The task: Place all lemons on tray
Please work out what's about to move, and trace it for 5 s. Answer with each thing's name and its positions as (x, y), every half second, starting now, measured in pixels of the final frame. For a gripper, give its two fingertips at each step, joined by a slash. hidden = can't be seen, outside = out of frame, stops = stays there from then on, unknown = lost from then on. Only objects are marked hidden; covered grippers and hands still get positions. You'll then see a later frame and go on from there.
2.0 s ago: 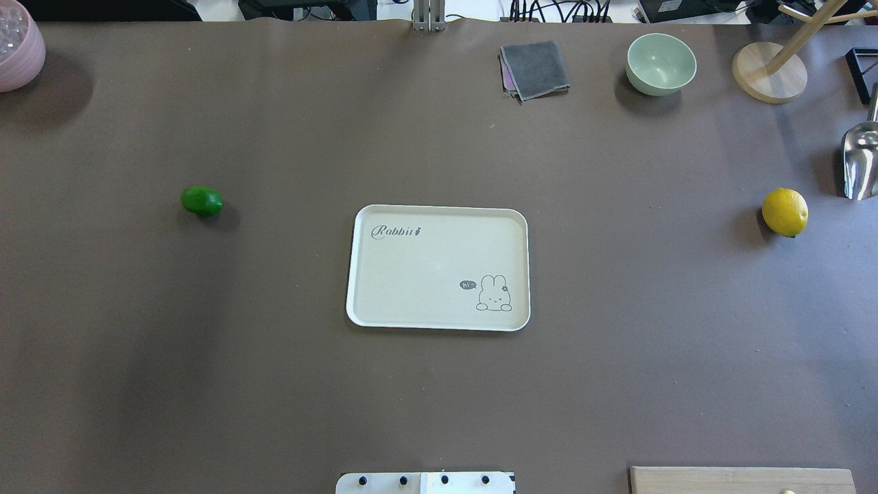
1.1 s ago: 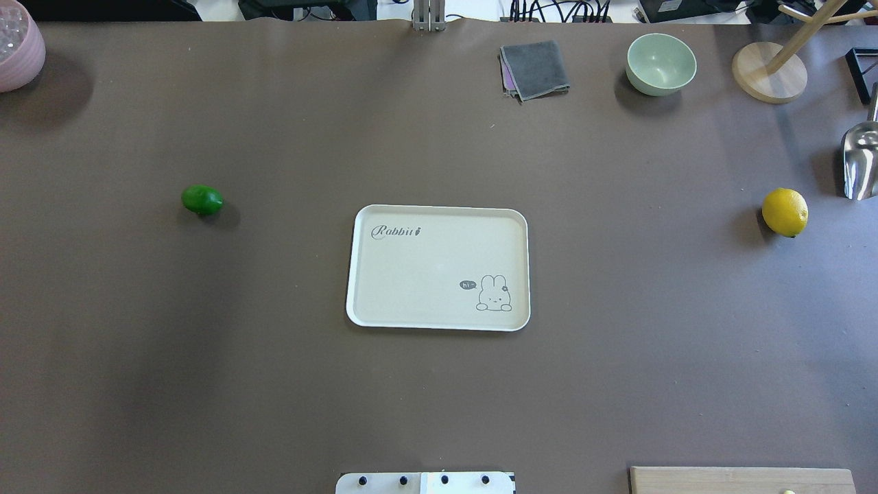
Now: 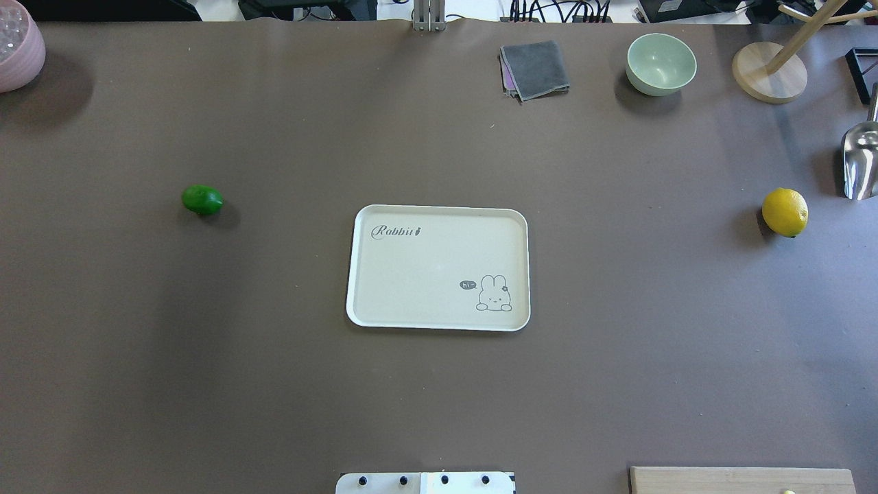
green lime: (202, 200) (202, 200) (202, 200) (202, 200) (202, 200) (222, 206) (271, 218) (319, 231) (364, 237) (415, 261) (409, 262)
robot's left gripper: outside (25, 107)/(59, 136) (158, 137)/(188, 172) (191, 156)/(214, 193) (194, 173)/(213, 211) (194, 183)/(211, 218) (210, 185)/(224, 209) (282, 213)/(306, 225) (359, 239)/(387, 244) (354, 231)/(395, 236) (269, 190)/(310, 207)

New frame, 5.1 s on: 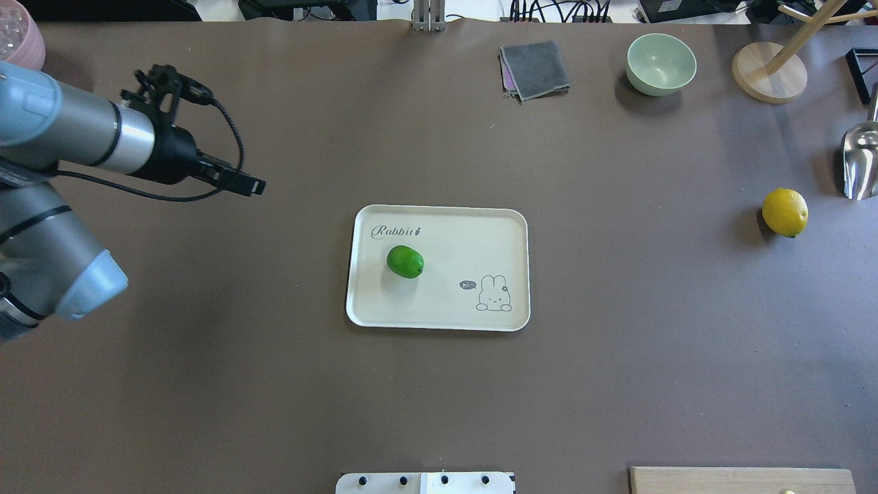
yellow lemon: (785, 211) (785, 211) (785, 211) (774, 207) (760, 201) (746, 194) (652, 204) (548, 228) (495, 244) (486, 243) (487, 240)
robot's left gripper: (223, 169)/(262, 189) (127, 145)/(162, 170) (123, 145)/(157, 171) (123, 145)/(158, 170) (124, 145)/(159, 170) (125, 145)/(160, 171) (126, 145)/(161, 171) (128, 144)/(163, 170) (128, 145)/(163, 171) (128, 146)/(162, 172) (117, 142)/(152, 168)
robot's right gripper: outside (808, 188)/(858, 174) (774, 203)/(820, 190) (763, 220)/(808, 206) (761, 222)/(793, 211) (732, 203)/(765, 195) (640, 207)/(674, 208) (524, 228)/(560, 234) (468, 245)/(507, 255) (477, 221)/(532, 228) (582, 168)/(640, 164)

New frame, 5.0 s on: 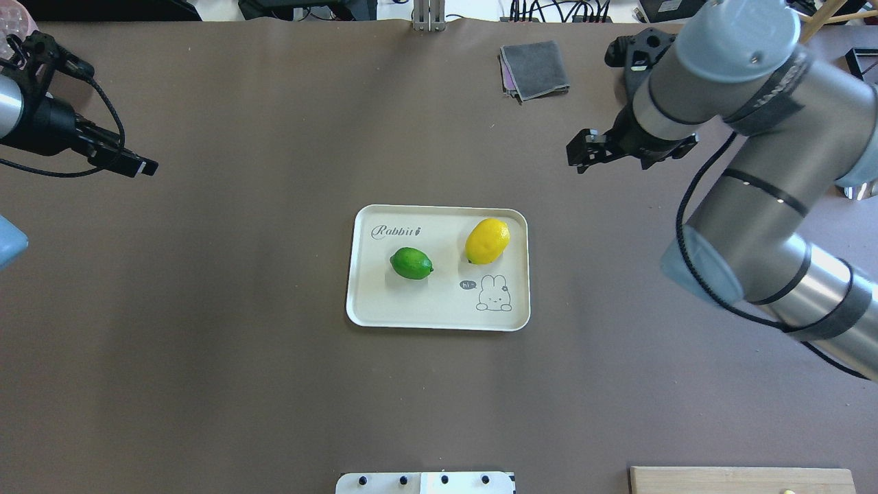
robot's left gripper: (117, 142)/(152, 168) outside/(34, 126) outside outside outside outside outside stops
robot's right gripper: (582, 168)/(640, 164) (788, 156)/(843, 138) outside outside outside outside outside outside outside outside outside

